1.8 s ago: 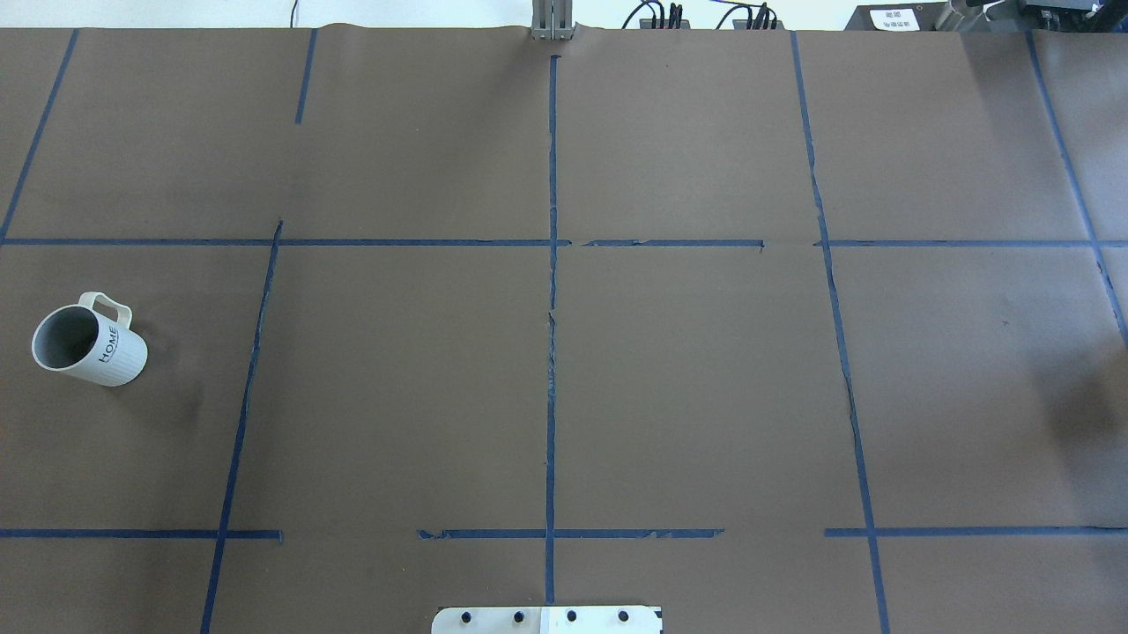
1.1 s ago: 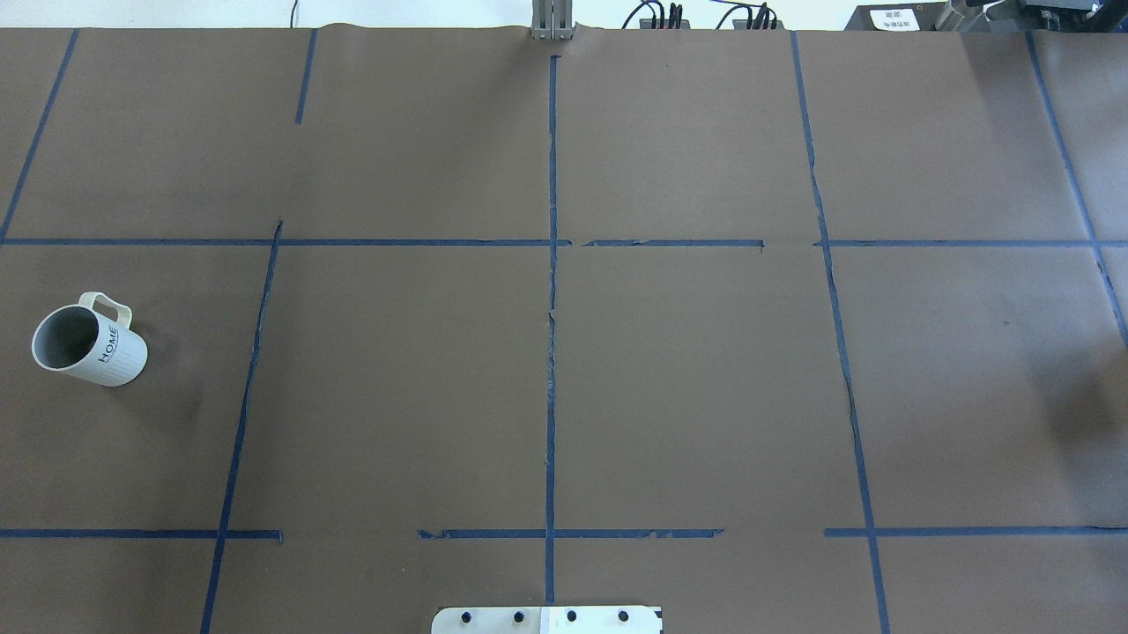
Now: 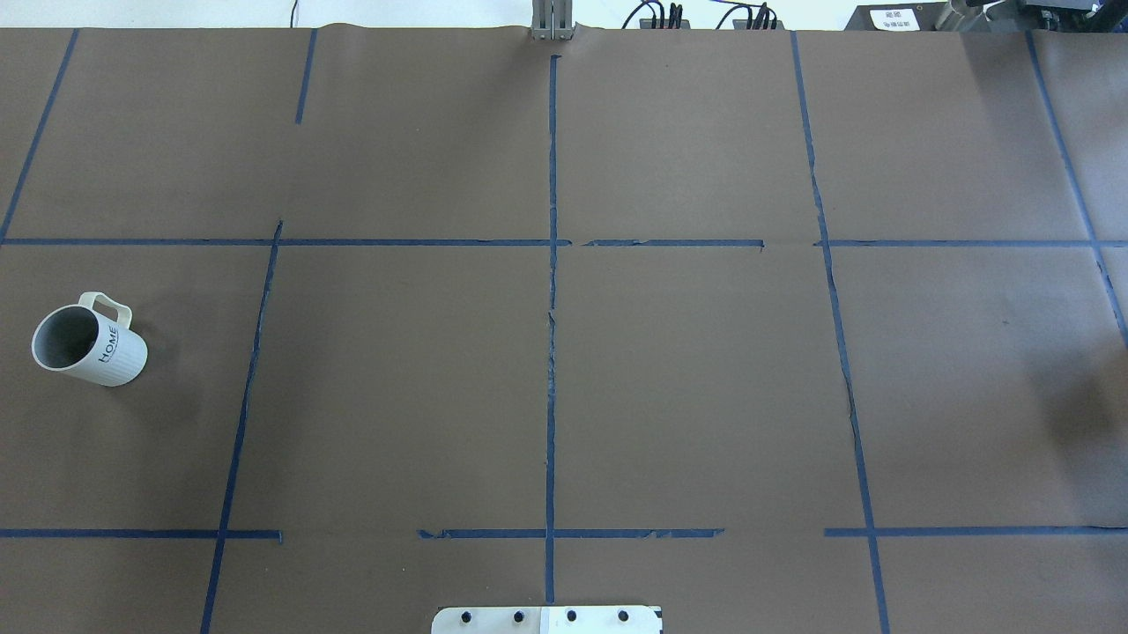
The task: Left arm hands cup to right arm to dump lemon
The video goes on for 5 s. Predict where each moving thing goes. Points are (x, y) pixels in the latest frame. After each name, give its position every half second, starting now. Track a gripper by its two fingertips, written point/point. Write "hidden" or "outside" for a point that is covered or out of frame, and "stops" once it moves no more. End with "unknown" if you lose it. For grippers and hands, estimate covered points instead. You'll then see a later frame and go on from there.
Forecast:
white mug: (90, 343) (90, 343) (90, 343) (90, 343) (87, 343) (74, 335) (102, 272) (168, 230) (262, 216) (364, 225) (429, 222)
yellow-green lemon: hidden hidden hidden hidden hidden hidden hidden hidden hidden (365, 220) (430, 216)
robot's left gripper: outside outside/(29, 316) outside/(60, 341) (2, 346)/(67, 349) (36, 349)/(50, 349) (29, 337)/(32, 337) (42, 284)/(45, 283) (117, 234)/(120, 232) (220, 232)/(223, 230) (325, 239)/(328, 237) (394, 239)/(396, 236)
robot's right gripper: outside outside outside outside outside outside outside outside (973, 216)/(1003, 167) (817, 204)/(843, 150) (639, 253)/(678, 198)

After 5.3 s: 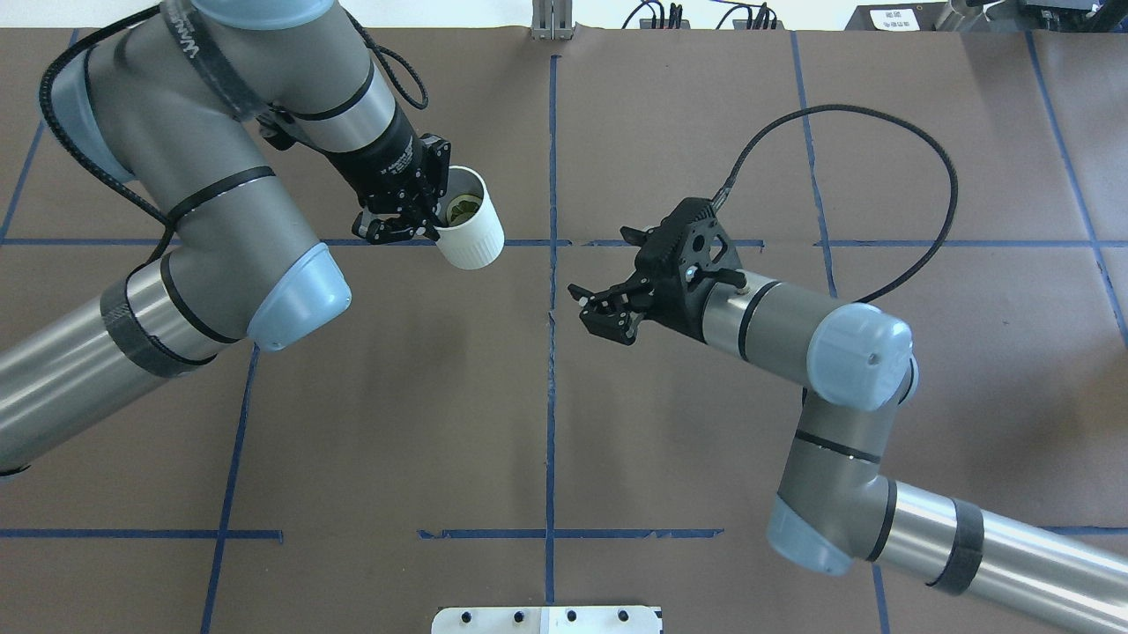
white mug: (463, 218) (509, 228) (533, 242) (554, 257) (570, 271) (575, 281) (574, 282) (573, 283) (580, 276) (640, 242) (761, 207)
yellow-green lemon: (463, 211) (508, 222) (531, 237) (551, 251) (568, 266) (575, 279) (576, 281) (579, 284) (587, 279) (647, 246) (764, 212)
robot's left gripper: (432, 236)/(434, 233) (481, 244)/(482, 242) (514, 269)/(515, 266) (531, 281)/(533, 278) (542, 294)/(543, 291) (548, 309)/(550, 306) (550, 314)/(552, 310) (525, 319)/(559, 274) (413, 300)/(473, 240) (288, 303)/(362, 283) (199, 281)/(272, 289)
robot's right gripper: (573, 287)/(620, 234) (543, 312)/(594, 260) (543, 313)/(594, 261) (543, 313)/(595, 261) (544, 312)/(595, 260) (543, 312)/(594, 260) (542, 314)/(592, 263) (545, 317)/(592, 269) (555, 310)/(601, 263) (625, 271)/(673, 233) (728, 234)/(783, 207)

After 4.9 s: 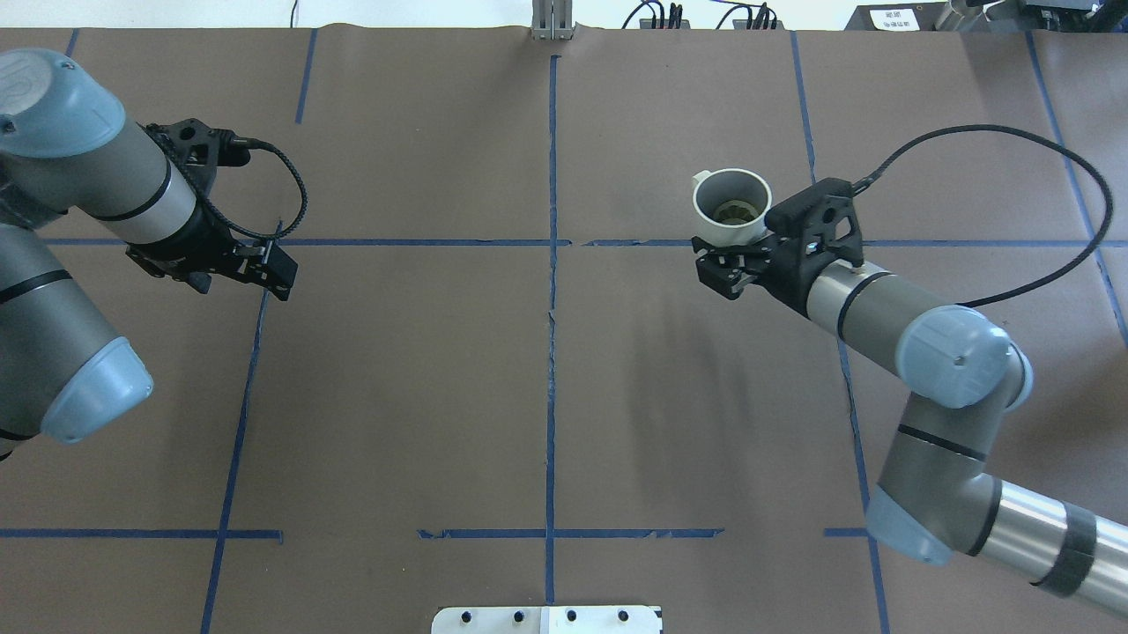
white mug: (731, 208) (861, 203) (1035, 251) hidden hidden hidden hidden hidden hidden hidden hidden
yellow-green lemon: (735, 213) (863, 208) (1038, 258) hidden hidden hidden hidden hidden hidden hidden hidden
robot's left gripper: (212, 287)/(285, 293) (186, 274)/(260, 283) (192, 284)/(268, 285) (204, 295)/(280, 290) (212, 296)/(287, 290) (216, 300)/(291, 295) (219, 304)/(293, 298) (225, 305)/(299, 300) stops
robot's right gripper: (699, 240)/(752, 212) (838, 237)/(897, 209) (990, 278)/(1048, 251) (1126, 334)/outside outside outside outside outside outside outside outside

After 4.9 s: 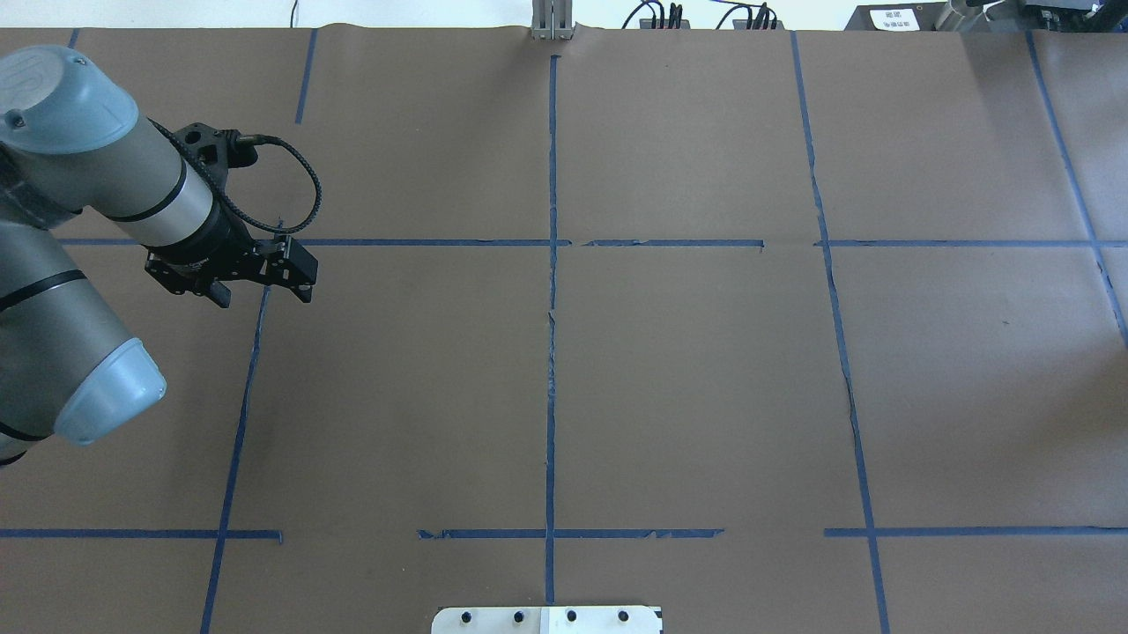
robot's left gripper: (232, 301)/(306, 296) (233, 300)/(308, 295) (234, 299)/(309, 295) (235, 300)/(309, 296) (237, 300)/(311, 295) (237, 300)/(311, 295) (236, 300)/(310, 295) (235, 301)/(310, 296) (235, 301)/(310, 297) (241, 298)/(316, 294) (265, 289)/(339, 286)
robot's right gripper: outside outside outside outside outside outside outside outside outside (1070, 144)/(1111, 109) (855, 139)/(899, 105)

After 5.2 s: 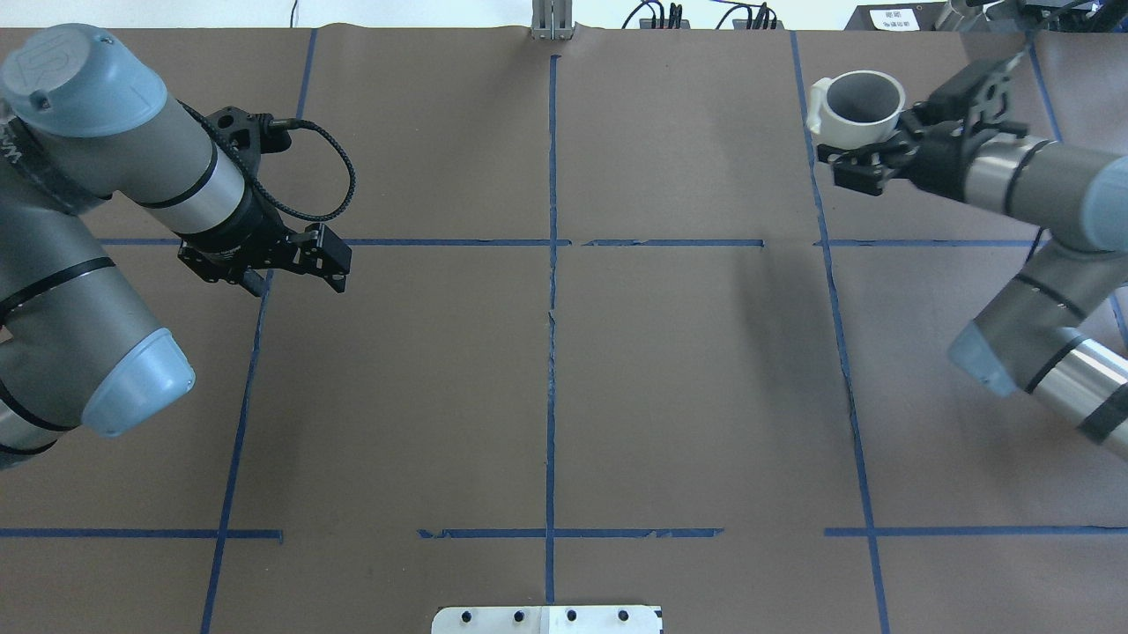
white mug: (857, 109) (687, 144) (586, 166) (547, 205) (529, 238) stops
robot's left gripper: (267, 290)/(341, 285) (303, 279)/(377, 261) (364, 258)/(431, 229) (403, 245)/(467, 211) (431, 249)/(490, 215) (451, 262)/(511, 230) (469, 263)/(524, 233) (486, 266)/(514, 252) (488, 269)/(510, 258) (494, 267)/(504, 262) (498, 265)/(501, 264)
robot's right gripper: (791, 155)/(836, 123) (640, 181)/(690, 150) (555, 199)/(609, 170) (516, 236)/(572, 207) (505, 265)/(560, 236) stops

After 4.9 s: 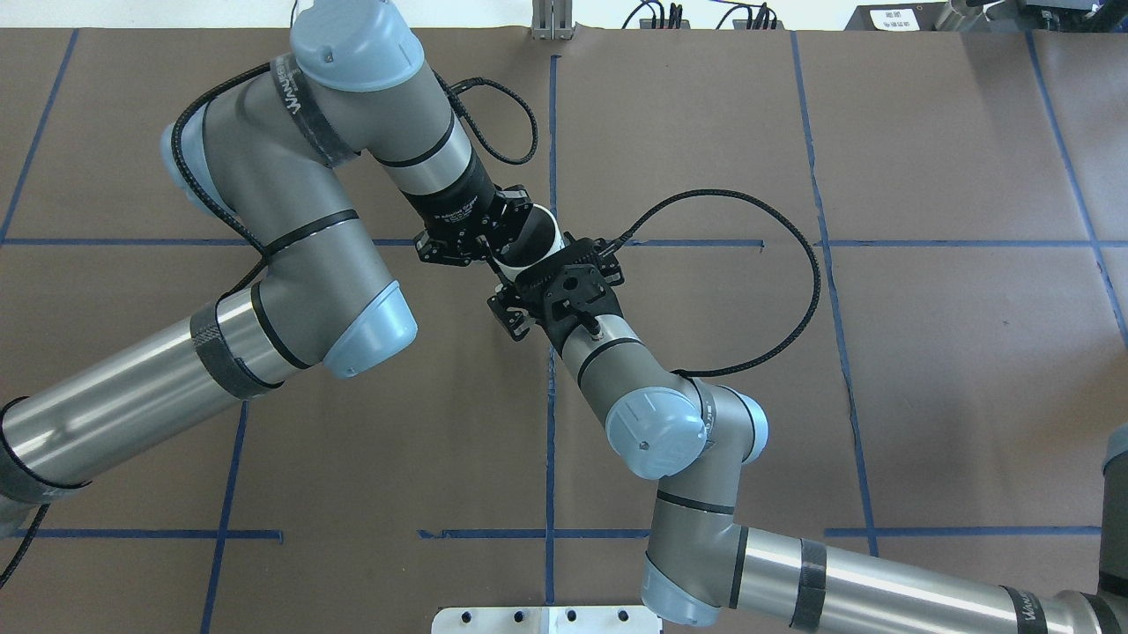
white mug: (527, 245) (530, 245) (532, 245) (527, 245) (506, 232) (372, 191) (286, 181) (152, 238) (101, 267) (76, 292) (77, 296)
robot's left gripper: (498, 265)/(501, 264) (500, 264)/(502, 263) (499, 264)/(502, 263) (496, 264)/(498, 263) (472, 232)/(474, 231) (348, 188)/(351, 187) (198, 197)/(202, 197) (88, 245)/(91, 245) (37, 284)/(41, 285) (30, 297)/(33, 297) (33, 301)/(37, 301)
robot's right gripper: (503, 270)/(564, 237) (505, 274)/(565, 240) (505, 276)/(565, 243) (504, 276)/(564, 242) (504, 278)/(564, 244) (501, 275)/(562, 242) (507, 248)/(570, 216) (567, 201)/(627, 174) (706, 155)/(769, 133) (861, 140)/(923, 110) (955, 168)/(1014, 140)

